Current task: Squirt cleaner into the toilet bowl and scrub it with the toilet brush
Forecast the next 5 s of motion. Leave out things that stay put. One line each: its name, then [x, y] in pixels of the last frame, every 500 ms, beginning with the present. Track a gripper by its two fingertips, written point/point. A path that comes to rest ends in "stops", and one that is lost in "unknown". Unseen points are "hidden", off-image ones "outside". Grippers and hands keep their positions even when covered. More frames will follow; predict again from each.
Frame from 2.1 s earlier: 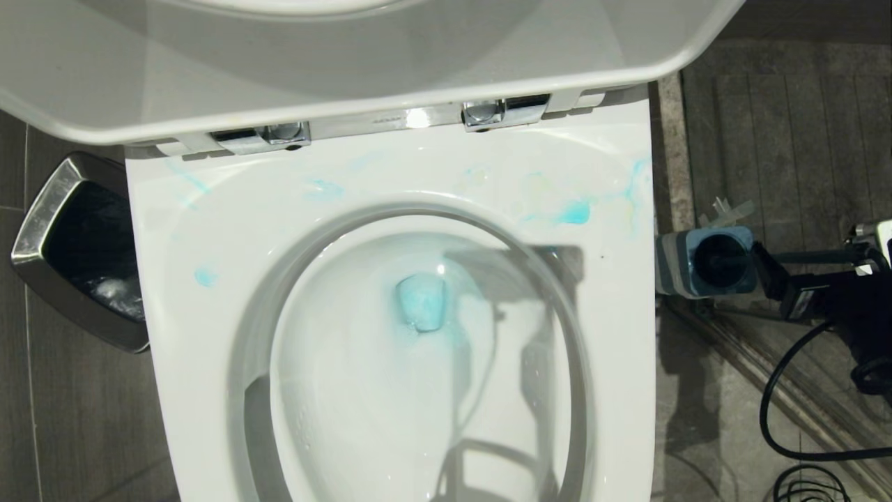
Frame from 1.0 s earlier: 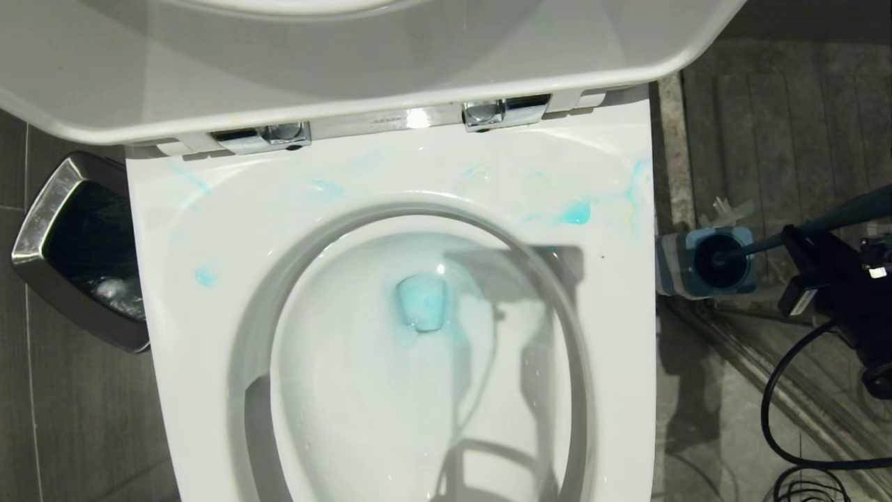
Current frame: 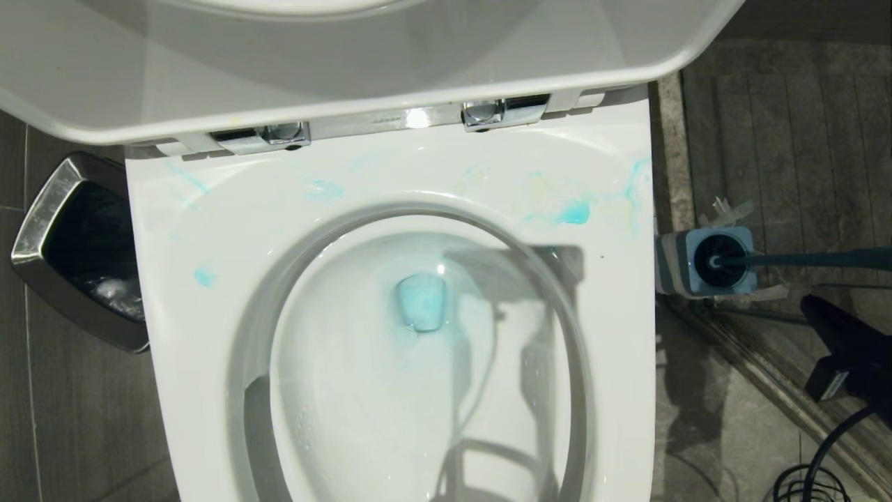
blue toilet brush with black bristles: [794, 259] [794, 259] [794, 257] [794, 252] [794, 248] [794, 231] [791, 234] [784, 236] [797, 206] [802, 174] [801, 162]
robot's right gripper: [805, 308]/[807, 307] [812, 324]/[859, 318] [802, 264]/[887, 259] [770, 228]/[859, 221] [776, 217]/[840, 210] [806, 215]/[822, 212] [816, 216]/[832, 213] [863, 183]/[880, 179] outside outside outside

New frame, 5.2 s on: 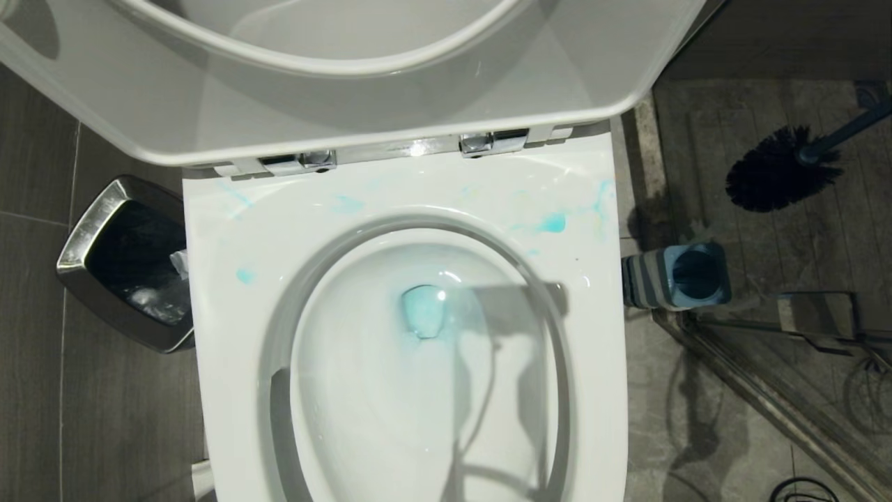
blue toilet brush with black bristles: [800, 158] [804, 150] [808, 146] [807, 155] [802, 163] [786, 169] [762, 170] [725, 173] [638, 213] [552, 253] [490, 293]
robot's right gripper: outside outside outside outside outside outside [827, 61]/[843, 59] [727, 121]/[742, 118] [626, 161]/[640, 158] [528, 237]/[540, 233] [476, 284]/[487, 281]

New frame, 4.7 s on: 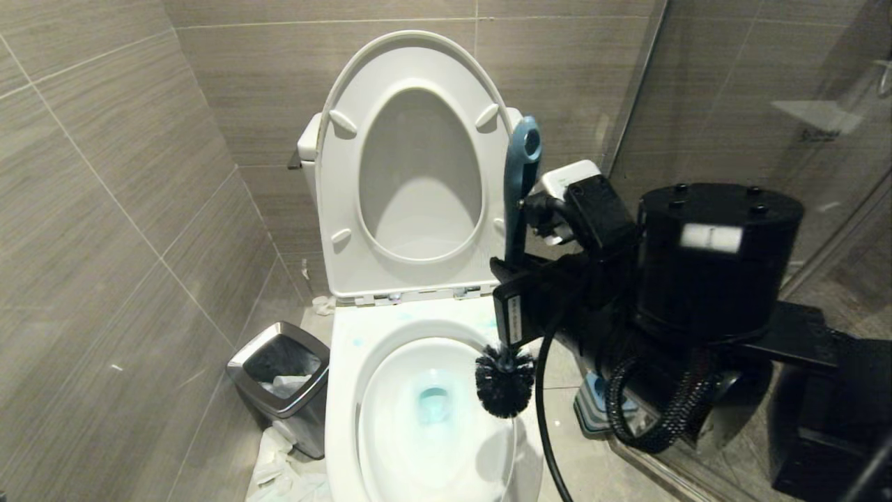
blue toilet brush with black bristles: [511, 272] [475, 307] [451, 307] [434, 307] [424, 315] [404, 321] [383, 342] [394, 382] [432, 394] [470, 370] [474, 337]
robot's right gripper: [499, 259]/[511, 255] [465, 288]/[475, 285] [442, 285]/[451, 283] [425, 282]/[433, 280] [416, 295]/[424, 293] [397, 299]/[405, 297] [374, 318]/[382, 316] [386, 367]/[395, 364] [423, 379]/[433, 375] [466, 348]/[475, 346] [474, 315]/[482, 313]

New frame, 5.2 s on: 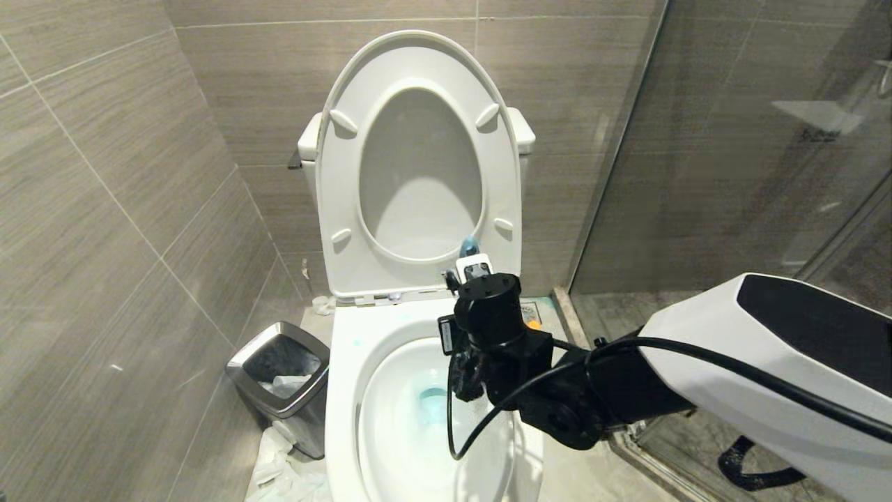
blue toilet brush with black bristles: [468, 322] [444, 311] [414, 320] [394, 354] [384, 397] [403, 422] [443, 410] [467, 379] [449, 361] [430, 343] [417, 339]
robot's right gripper: [464, 303]/[473, 301] [439, 295]/[447, 293] [409, 298]/[417, 296] [377, 326]/[385, 324] [370, 366]/[379, 363] [395, 395]/[404, 391] [435, 383]/[445, 380] [471, 355]/[480, 352] [462, 315]/[470, 314] [439, 300]/[447, 298] [400, 311]/[408, 309]

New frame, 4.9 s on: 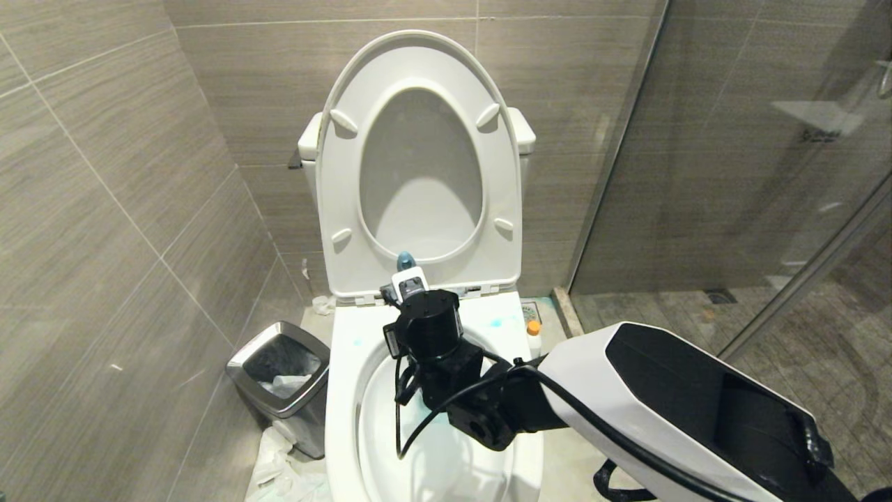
blue toilet brush with black bristles: [417, 330] [418, 362] [420, 393] [425, 411] [445, 374] [433, 348] [424, 350] [425, 360] [425, 357] [423, 352] [425, 360]
robot's right gripper: [411, 303]/[419, 301] [371, 332]/[380, 328] [370, 370]/[379, 366] [422, 391]/[432, 387] [457, 353]/[466, 350] [422, 318]/[431, 315] [415, 328]/[423, 325] [421, 339]/[429, 337] [419, 332]/[427, 330] [415, 330]/[423, 328] [422, 339]/[430, 337]

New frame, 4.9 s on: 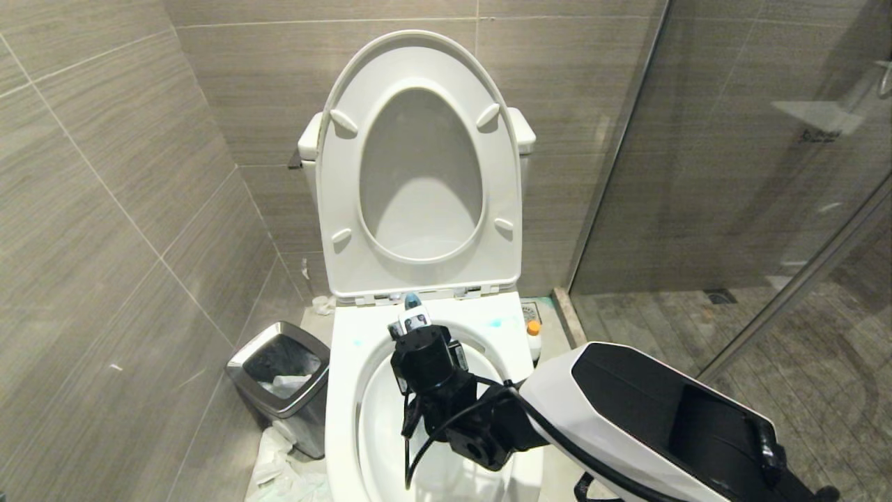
blue toilet brush with black bristles: [425, 363] [423, 346] [424, 346] [426, 355] [449, 330] [521, 255] [628, 215] [687, 250] [679, 298] [656, 326] [642, 339]
robot's right gripper: [422, 342]/[430, 339] [415, 314]/[423, 312] [420, 339]/[427, 336] [426, 342]/[433, 340] [428, 320]/[437, 317] [485, 252]/[497, 250] [632, 192]/[644, 191] [700, 235]/[710, 235] [681, 281]/[689, 281] [658, 312]/[665, 312] [643, 319]/[650, 319]

